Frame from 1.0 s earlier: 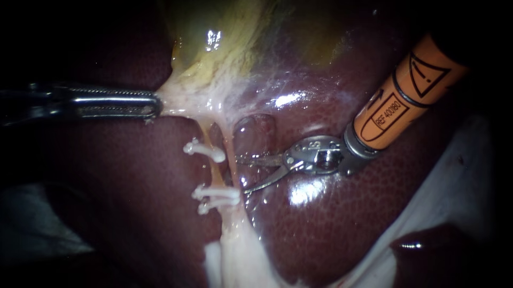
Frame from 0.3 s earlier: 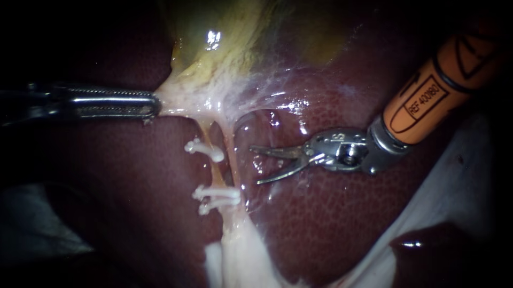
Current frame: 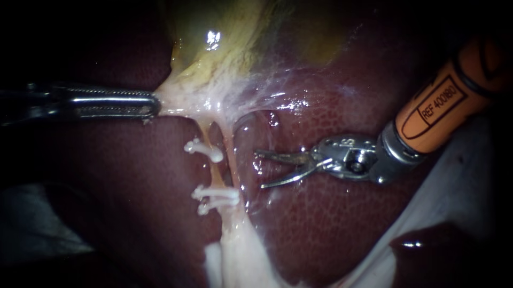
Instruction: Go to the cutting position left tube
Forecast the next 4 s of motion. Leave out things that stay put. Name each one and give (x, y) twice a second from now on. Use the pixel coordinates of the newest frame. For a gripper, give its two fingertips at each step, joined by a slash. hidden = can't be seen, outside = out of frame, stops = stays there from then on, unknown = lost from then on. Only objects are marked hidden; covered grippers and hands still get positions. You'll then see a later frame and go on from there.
right gripper: (254, 150)/(261, 186) (235, 162)/(239, 195) (227, 170)/(230, 202) (230, 165)/(231, 194) (227, 166)/(223, 196) (214, 170)/(198, 203) (193, 170)/(189, 201) (174, 170)/(179, 201) (159, 170)/(167, 205)

